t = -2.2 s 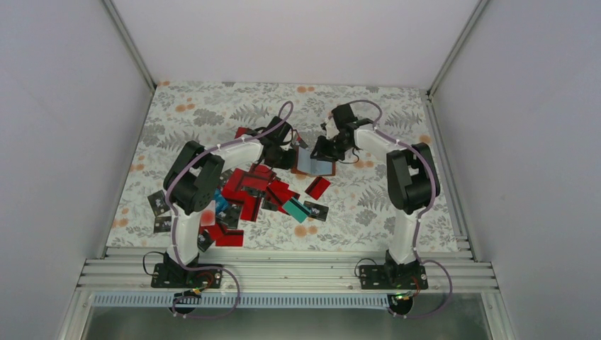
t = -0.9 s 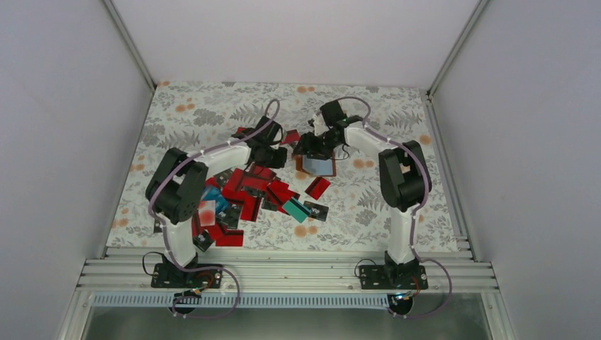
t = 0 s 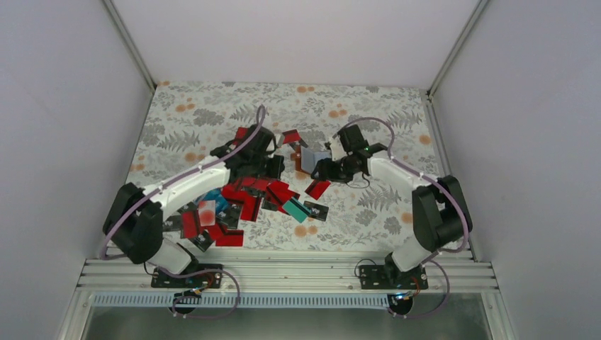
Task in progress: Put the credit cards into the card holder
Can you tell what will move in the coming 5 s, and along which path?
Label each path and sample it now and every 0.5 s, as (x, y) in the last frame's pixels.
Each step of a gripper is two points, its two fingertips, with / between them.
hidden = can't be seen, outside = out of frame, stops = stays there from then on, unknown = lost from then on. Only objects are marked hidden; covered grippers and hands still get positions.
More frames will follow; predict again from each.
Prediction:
red credit card: hidden (263, 174) (263, 174) (263, 174) (262, 178) (261, 181) (258, 187) (254, 191) stops
red card with black stripe: (278, 193) (278, 193) (278, 193) (278, 193) (278, 193) (278, 194) (276, 198) (275, 200) (273, 206) stops
robot's left gripper: (282, 168)/(284, 168) (259, 208)/(268, 208) (246, 194)/(258, 190) (244, 190)/(254, 185) (245, 187)/(254, 181) (245, 186)/(253, 180) (242, 189)/(250, 183) (242, 185)/(250, 179) (245, 180)/(251, 174) (234, 196)/(247, 188) (238, 191)/(252, 183)
robot's right gripper: (311, 177)/(326, 178) (289, 201)/(302, 198) (269, 176)/(280, 174) (255, 171)/(265, 168) (255, 177)/(264, 175) (254, 179)/(263, 177) (252, 183)/(260, 182) (251, 186)/(259, 185) (249, 193)/(257, 192) stops

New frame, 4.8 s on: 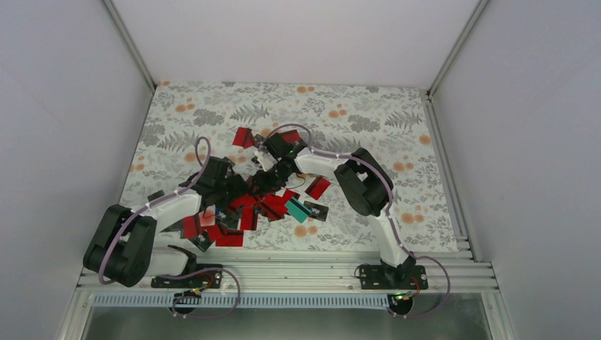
red credit card: (247, 188) (247, 188) (246, 187) (246, 187) (245, 186) (243, 184) (245, 171) (285, 149) (314, 145) (317, 155) (309, 162)
robot's left gripper: (234, 196)/(249, 187) (239, 190)/(252, 182) (239, 191)/(252, 183) (240, 189)/(252, 181) (246, 190)/(255, 184) (248, 192)/(248, 191) (241, 174)/(241, 174) (281, 143)/(281, 143) (322, 145)/(322, 145) (318, 150)/(318, 149) (308, 155)/(308, 155)
robot's right gripper: (250, 195)/(257, 194) (250, 196)/(258, 195) (250, 196)/(257, 196) (251, 196)/(256, 196) (250, 192)/(254, 192) (250, 190)/(255, 190) (248, 173)/(255, 173) (319, 137)/(327, 139) (341, 154)/(348, 158) (336, 157)/(342, 160) (330, 161)/(334, 164)

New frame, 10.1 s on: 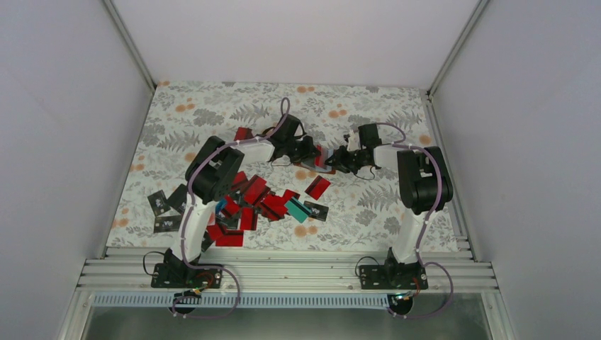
robot's left gripper: (320, 155)/(320, 155) (318, 159)/(323, 157) (313, 157)/(326, 154) (311, 152)/(331, 152) (311, 155)/(331, 155) (311, 156)/(331, 155) (312, 157)/(331, 155) (314, 152)/(337, 151) (311, 150)/(327, 150) (316, 152)/(316, 152) (315, 157)/(315, 157)

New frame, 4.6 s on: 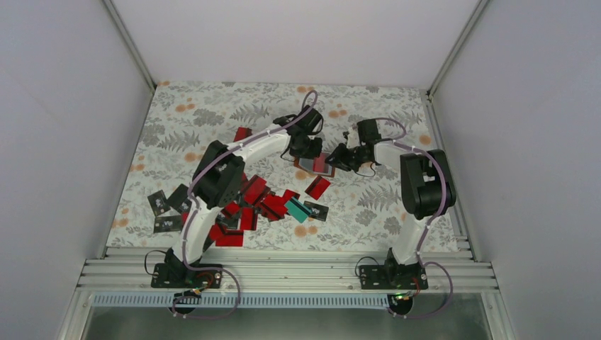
robot's left gripper: (315, 155)/(316, 155) (315, 158)/(315, 158) (314, 161)/(314, 161) (314, 161)/(314, 161) (314, 161)/(314, 161) (314, 161)/(315, 161) (315, 161)/(315, 161) (314, 157)/(316, 157) (298, 161)/(300, 161) (298, 165)/(300, 166) (295, 160)/(296, 160)
robot's right gripper: (326, 161)/(330, 163) (328, 160)/(333, 163) (328, 161)/(333, 164) (327, 162)/(331, 164) (325, 161)/(329, 164) (324, 161)/(328, 163) (325, 162)/(326, 163) (326, 161)/(327, 161) (327, 158)/(328, 159) (314, 154)/(321, 156) (304, 157)/(312, 160)

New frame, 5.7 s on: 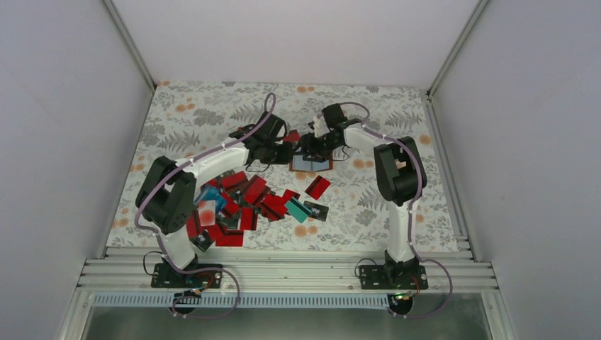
robot's left gripper: (290, 157)/(292, 157) (272, 173)/(277, 173) (237, 202)/(252, 200) (224, 207)/(246, 202) (259, 206)/(264, 204) (262, 201)/(266, 201) stops
robot's right gripper: (292, 153)/(303, 159) (290, 152)/(302, 155) (272, 191)/(284, 188) (273, 198)/(287, 193) (276, 203)/(289, 199) (277, 203)/(289, 199) (276, 206)/(289, 202) (280, 207)/(292, 207) (279, 209)/(289, 212) stops

